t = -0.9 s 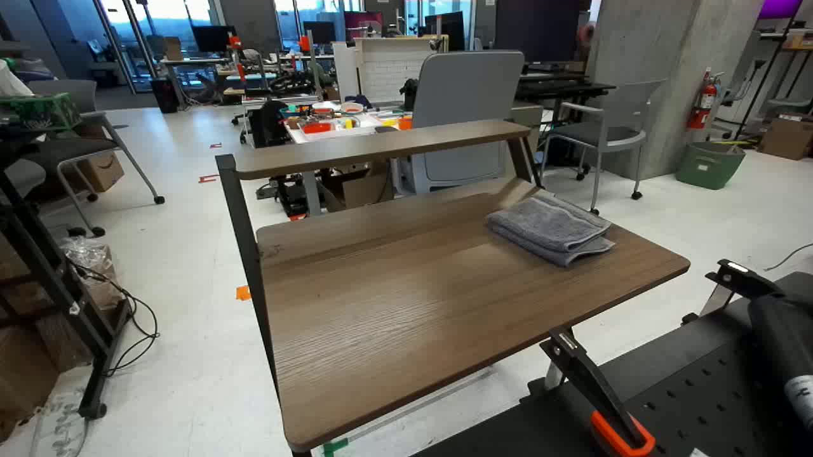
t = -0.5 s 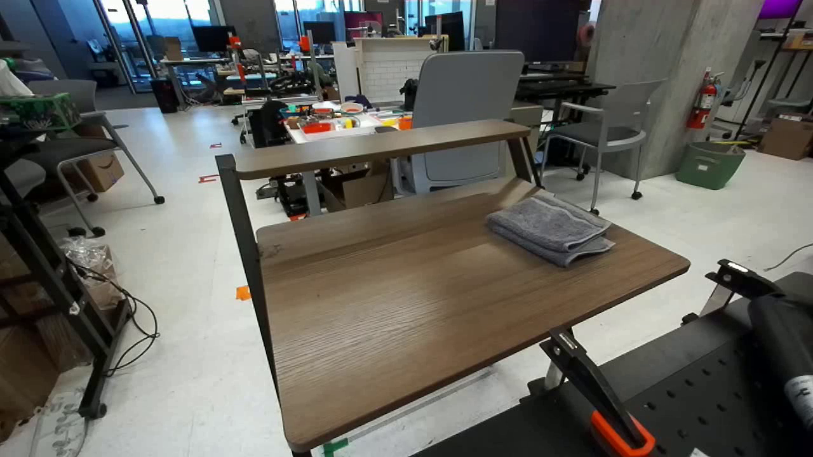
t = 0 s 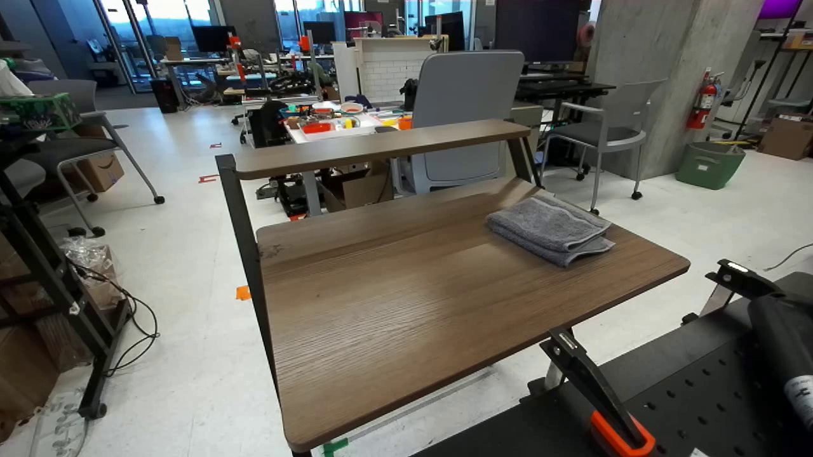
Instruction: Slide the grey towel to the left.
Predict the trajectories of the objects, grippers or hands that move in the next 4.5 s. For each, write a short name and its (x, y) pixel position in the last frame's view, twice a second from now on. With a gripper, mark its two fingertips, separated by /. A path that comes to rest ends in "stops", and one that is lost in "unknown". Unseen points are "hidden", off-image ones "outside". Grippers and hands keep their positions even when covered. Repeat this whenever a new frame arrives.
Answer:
grey towel: (550, 228) (550, 228) (550, 228) (550, 228) (550, 228) (550, 228) (546, 229) (518, 233) (458, 242) (415, 253)
gripper: outside outside (628, 61)/(559, 61) (618, 132)/(560, 134) (598, 184)/(546, 184) (600, 205)/(551, 203) (584, 224)/(538, 223) (549, 235)/(505, 235) (484, 249)/(439, 252) (441, 248)/(395, 255)

